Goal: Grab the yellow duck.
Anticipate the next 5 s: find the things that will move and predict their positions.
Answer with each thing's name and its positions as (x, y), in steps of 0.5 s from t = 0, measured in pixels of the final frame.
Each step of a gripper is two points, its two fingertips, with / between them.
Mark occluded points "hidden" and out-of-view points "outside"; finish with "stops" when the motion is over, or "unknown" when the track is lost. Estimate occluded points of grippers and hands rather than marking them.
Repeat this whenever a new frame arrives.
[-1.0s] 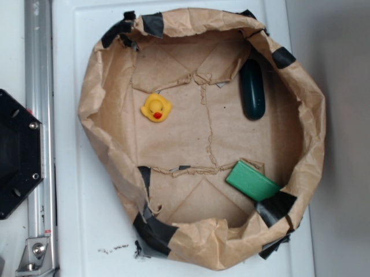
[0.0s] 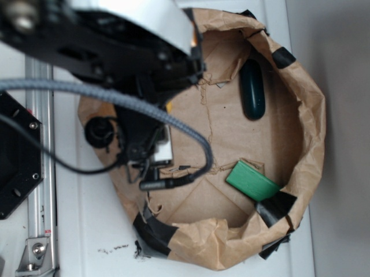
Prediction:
black robot gripper: (145, 138)/(147, 78) (136, 118)/(135, 68) (146, 124)/(145, 72) (154, 145)/(155, 91) (153, 154)/(156, 99) (149, 149)/(150, 95) (151, 148)/(150, 94) (151, 148)/(150, 94) (150, 148)/(148, 97) (152, 145)/(149, 95) (153, 143)/(150, 93)

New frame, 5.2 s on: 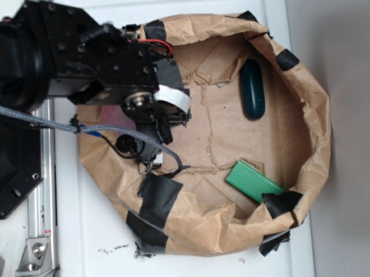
yellow rubber duck: hidden hidden hidden (163, 111) (164, 108) (167, 104) (168, 106) (168, 106) (168, 107) (166, 105) (164, 104)
black robot gripper: (154, 142)/(150, 92) (156, 142)/(152, 92) (156, 138)/(153, 89) (155, 130)/(150, 82) (154, 125)/(149, 78) (152, 116)/(149, 84) (153, 118)/(150, 92) (157, 123)/(153, 87) (162, 128)/(158, 82) (172, 128)/(168, 80) (172, 124)/(168, 79)

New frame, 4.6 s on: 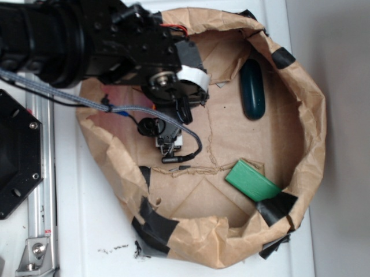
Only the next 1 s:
black robot gripper: (174, 127)/(170, 80) (171, 123)/(168, 79) (169, 119)/(165, 79)

